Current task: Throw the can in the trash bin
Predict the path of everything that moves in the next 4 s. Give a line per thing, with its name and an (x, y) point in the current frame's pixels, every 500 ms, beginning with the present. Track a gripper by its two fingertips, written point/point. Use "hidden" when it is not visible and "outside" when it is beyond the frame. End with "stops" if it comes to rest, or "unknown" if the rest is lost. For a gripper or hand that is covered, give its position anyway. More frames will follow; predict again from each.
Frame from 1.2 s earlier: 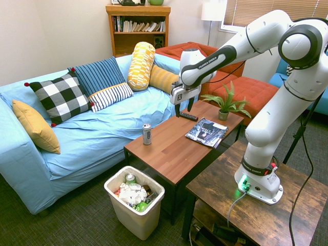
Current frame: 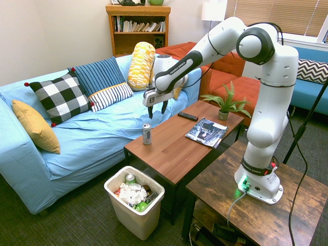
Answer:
silver drink can: (147, 134) (147, 134) (147, 134) (147, 134) (147, 134) (145, 131) (135, 134) (131, 153) (133, 162)
robot gripper: (151, 118)/(162, 113) (148, 124)/(159, 119) (144, 129)/(156, 124) (143, 131)/(155, 126) (143, 130)/(153, 127) (141, 127)/(149, 124) (131, 131)/(139, 126) (127, 151)/(133, 145) (129, 161)/(135, 154)

